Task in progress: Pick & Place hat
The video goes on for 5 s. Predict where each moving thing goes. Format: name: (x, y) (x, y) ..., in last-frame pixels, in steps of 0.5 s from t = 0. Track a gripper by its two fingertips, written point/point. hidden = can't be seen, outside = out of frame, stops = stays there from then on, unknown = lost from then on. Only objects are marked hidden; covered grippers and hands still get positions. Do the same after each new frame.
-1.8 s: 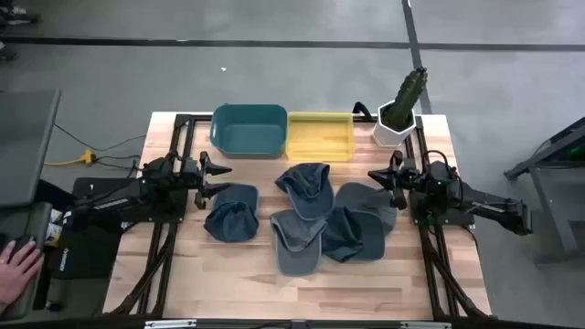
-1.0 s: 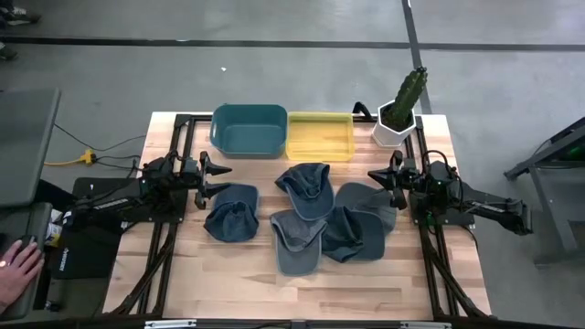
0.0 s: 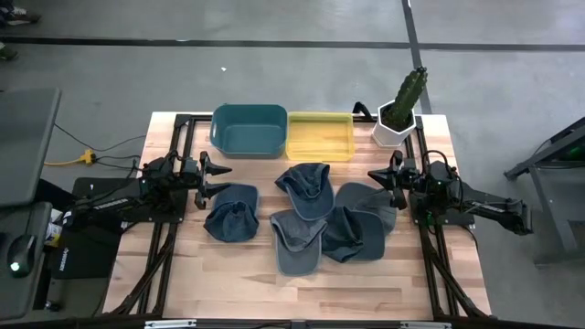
robot's left gripper: (232, 173)/(231, 185) (232, 173)/(231, 185) (232, 173)/(231, 185) (232, 173)/(231, 185) (232, 173)/(231, 185) (226, 160)/(228, 168) (214, 154)/(219, 156) (214, 172)/(223, 175) (217, 183)/(227, 186) (212, 186)/(223, 191) (212, 189)/(227, 195)

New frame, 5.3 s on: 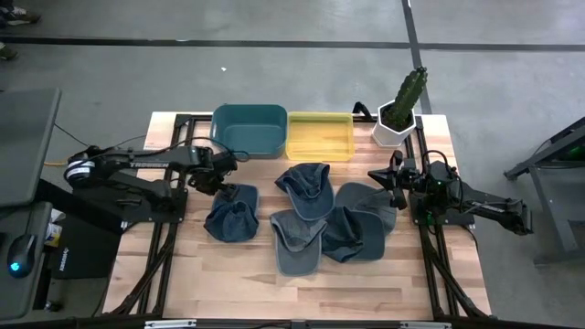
blue baseball cap: (232, 213) (231, 215) (229, 216) (232, 215) (240, 209) (250, 202) (269, 162) (275, 128) (279, 121) (272, 111) (271, 111)
robot's left gripper: (216, 194)/(230, 200) (217, 197)/(226, 201) (218, 202)/(218, 202) (220, 201)/(220, 201) (227, 194)/(227, 194) (237, 190)/(237, 190) (253, 156)/(253, 156) (257, 130)/(257, 130) (262, 124)/(262, 124) stops
robot's right gripper: (368, 174)/(368, 174) (368, 174)/(368, 174) (368, 174)/(368, 174) (368, 174)/(368, 174) (369, 174)/(369, 174) (369, 175)/(369, 175) (373, 163)/(373, 163) (351, 146)/(353, 141) (319, 144)/(321, 127) (293, 142)/(296, 124) (286, 123)/(292, 106)

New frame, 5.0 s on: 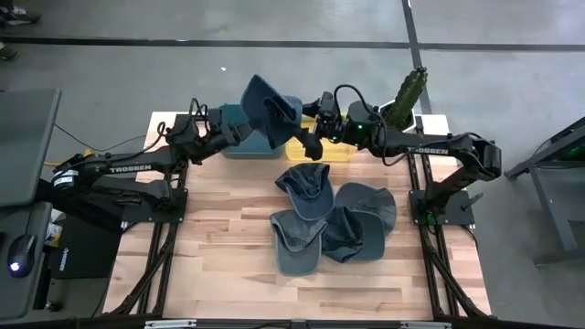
blue baseball cap: (271, 111) (272, 110) (273, 108) (273, 107) (274, 108) (274, 110) (275, 111) (276, 112) (276, 112) (282, 112) (293, 113)
robot's left gripper: (261, 120)/(261, 120) (261, 118)/(261, 118) (259, 114)/(259, 114) (260, 115)/(260, 115) (261, 116)/(261, 116) (260, 116)/(260, 116) (261, 119)/(261, 119) (262, 120)/(262, 120) (262, 120)/(262, 120) (262, 119)/(261, 125) (219, 105)/(224, 111)
robot's right gripper: (286, 123)/(292, 106) (302, 115)/(313, 99) (312, 123)/(321, 108) (301, 123)/(311, 108) (290, 119)/(299, 103) (290, 111)/(298, 94) (284, 112)/(292, 96) (286, 108)/(289, 101) (288, 106)/(288, 106) (290, 105)/(290, 104) (298, 108)/(298, 108)

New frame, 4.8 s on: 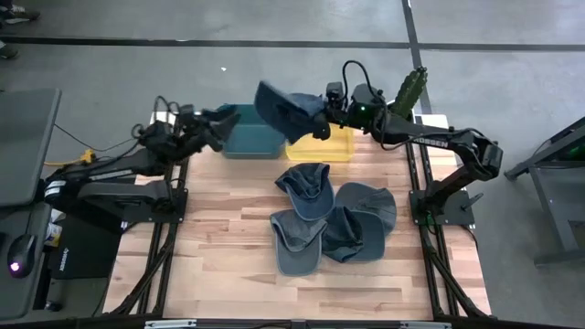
blue baseball cap: (290, 111) (298, 114) (293, 122) (288, 131) (286, 134) (285, 134) (285, 134) (282, 135) stops
robot's left gripper: (234, 105)/(237, 112) (222, 111)/(229, 117) (244, 126)/(250, 137) (252, 132)/(255, 142) (263, 134)/(264, 145) (265, 134)/(265, 139) (265, 136)/(265, 136) (265, 135)/(265, 135) (270, 136)/(270, 139) stops
robot's right gripper: (295, 104)/(295, 104) (298, 107)/(298, 107) (292, 115)/(292, 115) (291, 125)/(291, 125) (289, 127)/(289, 127) (289, 127)/(289, 127) (289, 127)/(289, 127) (286, 126)/(286, 126) stops

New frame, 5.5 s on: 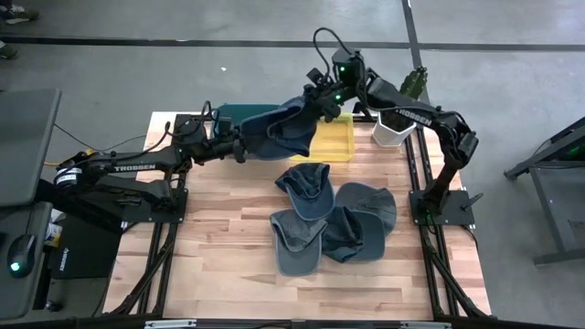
blue baseball cap: (279, 131) (266, 118) (252, 112) (252, 116) (254, 121) (256, 127) (256, 128) (253, 131) stops
robot's left gripper: (270, 133)/(270, 133) (260, 122)/(260, 122) (246, 117)/(246, 117) (246, 120)/(246, 120) (248, 123)/(248, 123) (246, 125)/(250, 122) (237, 110)/(240, 106) (240, 106)/(240, 105) (255, 133)/(255, 133) (256, 171)/(256, 171) (260, 185)/(260, 185)
robot's right gripper: (294, 115)/(291, 111) (305, 103)/(302, 100) (307, 123)/(304, 117) (312, 149)/(310, 139) (311, 150)/(310, 140) (312, 151)/(311, 141) (311, 154)/(311, 144) (310, 152)/(311, 141) (315, 154)/(316, 143) (318, 155)/(319, 145) (320, 169)/(322, 160)

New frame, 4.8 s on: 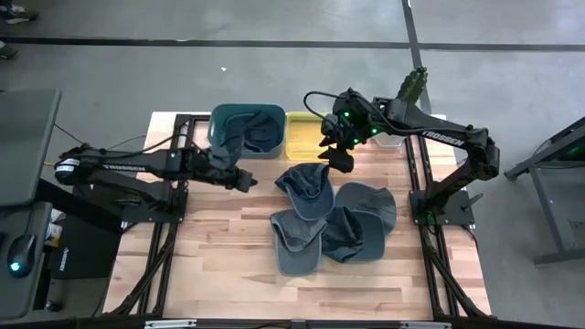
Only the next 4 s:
robot's left gripper: (257, 182)/(257, 182) (270, 190)/(270, 190) (277, 184)/(278, 191) (273, 173)/(274, 185) (279, 179)/(277, 191) (288, 178)/(286, 189) (291, 179)/(289, 191) (291, 188)/(290, 191) (291, 188)/(291, 188)
robot's right gripper: (319, 158)/(320, 148) (320, 183)/(321, 174) (321, 188)/(321, 179) stops

